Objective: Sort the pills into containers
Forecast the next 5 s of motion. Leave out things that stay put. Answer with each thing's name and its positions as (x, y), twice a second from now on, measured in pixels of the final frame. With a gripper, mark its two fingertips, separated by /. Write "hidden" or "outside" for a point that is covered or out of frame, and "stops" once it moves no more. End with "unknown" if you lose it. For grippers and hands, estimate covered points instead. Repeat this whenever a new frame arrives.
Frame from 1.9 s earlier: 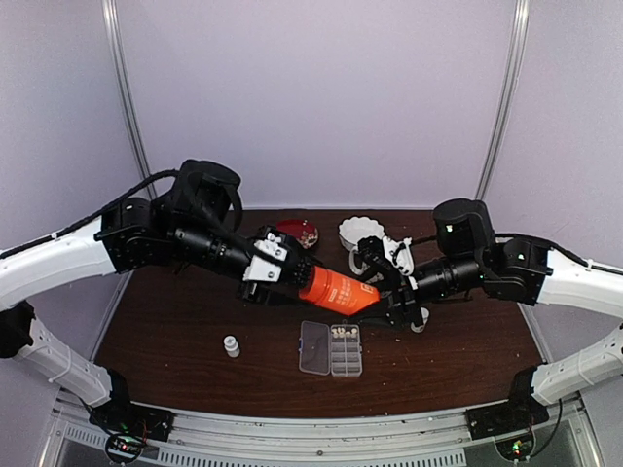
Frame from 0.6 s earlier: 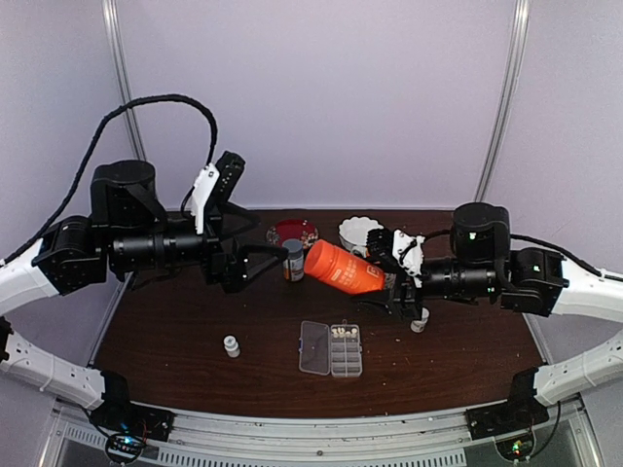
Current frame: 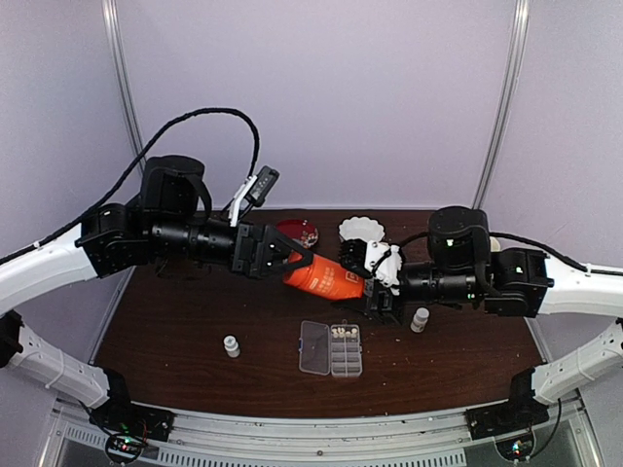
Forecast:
orange pill bottle: (324, 277) (324, 275) (323, 273) (322, 280) (323, 275) (244, 250) (213, 283) (204, 300) stops
robot's left gripper: (291, 252)/(311, 259) (295, 260)/(309, 265) (297, 264)/(306, 268) (296, 268)/(303, 280) (301, 250)/(303, 277) (223, 235)/(241, 248) (191, 271)/(210, 280) (190, 285)/(220, 295) (180, 264)/(215, 272) (218, 242)/(252, 247) (252, 237)/(286, 239)
robot's right gripper: (333, 301)/(338, 269) (332, 300)/(338, 268) (330, 300)/(337, 269) (332, 307)/(334, 277) (332, 311)/(335, 270) (339, 311)/(355, 265) (333, 299)/(359, 270) (345, 290)/(373, 262) (354, 282)/(385, 257) (362, 269)/(396, 248) (355, 262)/(392, 242)

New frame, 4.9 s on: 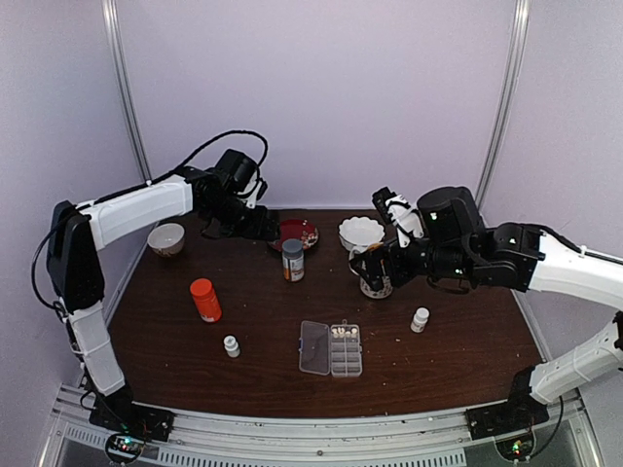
grey pill bottle with white and orange label: (293, 262) (293, 262) (293, 262) (293, 262) (293, 262) (292, 263) (291, 263) (292, 253) (314, 240) (331, 245) (333, 247)
grey bottle cap: (292, 247) (292, 247) (292, 247) (292, 247) (292, 248) (291, 248) (290, 248) (287, 238) (295, 221) (308, 224) (310, 226)
robot's left gripper: (247, 234)/(281, 237) (270, 243)/(304, 246) (276, 242)/(305, 245) (281, 243)/(302, 246) (280, 246)/(303, 249) (280, 247)/(304, 251) (283, 247)/(301, 251) (279, 236)/(299, 240) (290, 221)/(304, 217) (306, 224)/(315, 219) (308, 230)/(317, 225)
robot's right gripper: (353, 263)/(389, 243) (373, 270)/(410, 250) (373, 272)/(411, 252) (374, 274)/(411, 253) (374, 276)/(411, 255) (375, 275)/(412, 255) (375, 275)/(412, 254) (375, 274)/(412, 254) (363, 272)/(387, 250) (350, 276)/(372, 237) (338, 283)/(355, 248)

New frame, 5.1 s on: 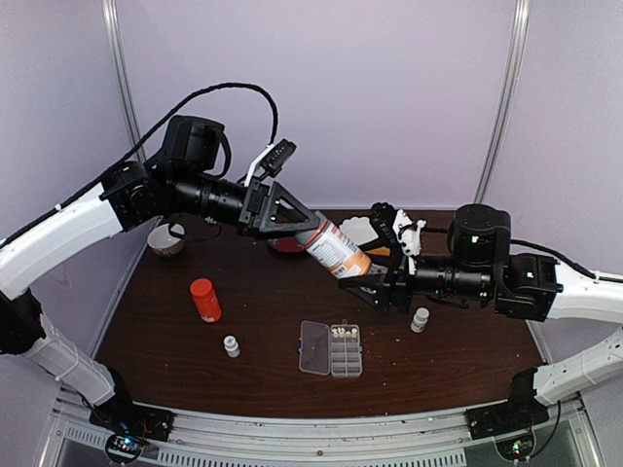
grey pill bottle with white and orange label: (334, 247) (335, 248) (337, 253) (336, 272) (321, 295) (315, 296) (321, 280) (327, 269) (334, 269) (341, 269) (337, 281)
grey bottle cap: (311, 227) (311, 228) (314, 237) (311, 257) (293, 283) (287, 283) (294, 265) (302, 253) (310, 253) (318, 254) (312, 268)
robot's left gripper: (308, 230)/(317, 224) (307, 230)/(317, 221) (287, 225)/(308, 208) (261, 213)/(260, 271) (285, 255)/(268, 316) (292, 275)/(278, 313) (291, 271)/(281, 306) (302, 233)/(310, 248) (310, 245)/(324, 237) (293, 225)/(313, 214) (272, 224)/(271, 287)
robot's right gripper: (340, 281)/(354, 251) (338, 280)/(353, 254) (346, 285)/(362, 256) (348, 305)/(358, 275) (334, 336)/(336, 306) (328, 336)/(330, 306) (327, 327)/(331, 297) (339, 283)/(352, 252) (349, 278)/(365, 248) (354, 293)/(367, 263) (351, 316)/(358, 284)

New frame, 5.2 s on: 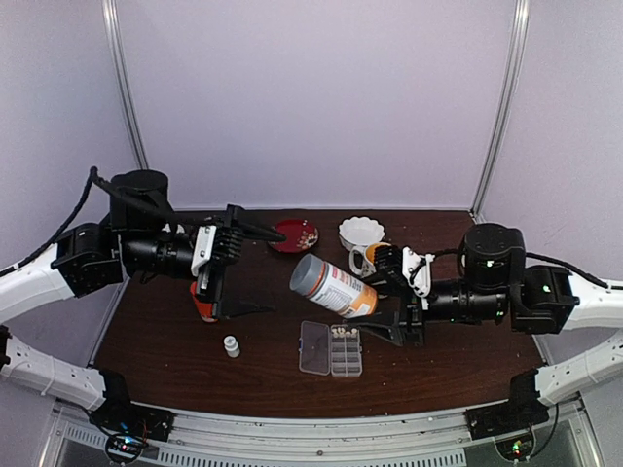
grey pill bottle with white and orange label: (334, 287) (320, 302) (317, 304) (316, 303) (321, 290) (331, 277) (352, 278) (366, 321) (375, 352) (378, 365) (378, 373)
grey bottle cap: (308, 275) (290, 292) (287, 293) (286, 293) (293, 279) (295, 259) (284, 240) (283, 270) (284, 296) hidden hidden
robot's left gripper: (285, 239)/(276, 309) (299, 261)/(284, 320) (294, 274)/(283, 314) (296, 272)/(282, 322) (297, 281)/(286, 317) (302, 249)/(305, 277) (273, 224)/(285, 236) (274, 267)/(292, 278) (271, 310)/(290, 321) (262, 310)/(282, 320) (263, 317)/(282, 327)
robot's right gripper: (349, 320)/(353, 287) (334, 334)/(337, 302) (334, 332)/(336, 300) (333, 332)/(336, 300) (333, 333)/(336, 300) (339, 298)/(350, 265) (354, 293)/(369, 265) (373, 349)/(384, 325) (383, 377)/(393, 358) (381, 390)/(393, 373) (383, 392)/(396, 376)

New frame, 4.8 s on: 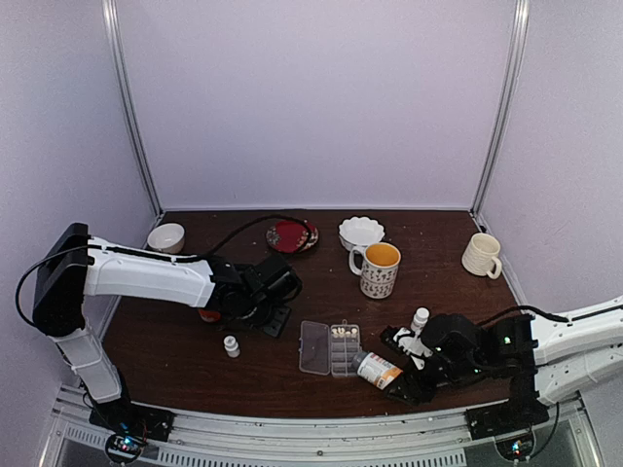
grey pill bottle with white and orange label: (379, 372) (378, 374) (375, 374) (372, 372) (370, 372) stops
robot's left gripper: (263, 313)/(283, 322) (264, 321)/(283, 330) (266, 325)/(284, 334) (266, 324)/(288, 335) (263, 323)/(289, 336) (263, 320)/(289, 333) stops

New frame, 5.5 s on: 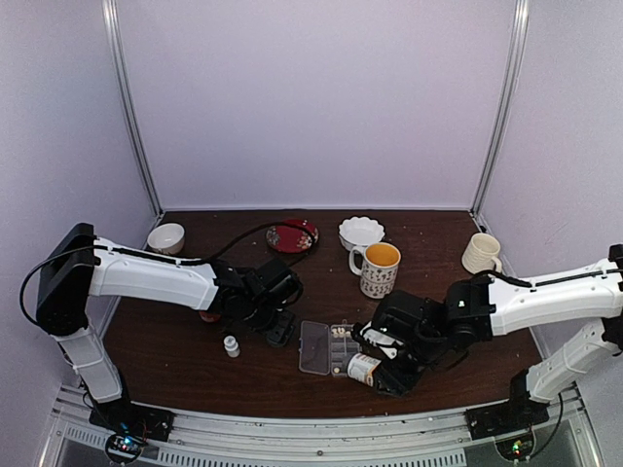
grey pill bottle with white and orange label: (365, 370) (364, 370) (364, 370) (361, 369) (359, 368) (357, 368) (359, 367) (367, 348) (377, 315) (392, 267) (383, 264)
robot's left gripper: (266, 319)/(292, 332) (266, 319)/(292, 332) (266, 319)/(292, 332) (266, 319)/(292, 332) (266, 319)/(291, 332) (266, 319)/(291, 332) (266, 319)/(291, 332) (266, 318)/(291, 331) (259, 321)/(284, 335) (259, 328)/(284, 342) (260, 329)/(288, 344)
robot's right gripper: (376, 388)/(391, 370) (373, 389)/(387, 371) (375, 390)/(389, 372) (374, 388)/(389, 370) (371, 387)/(386, 369) (370, 386)/(385, 368) (369, 386)/(384, 368) (375, 386)/(387, 368) (380, 338)/(391, 314) (391, 296)/(406, 268) (382, 296)/(397, 267)

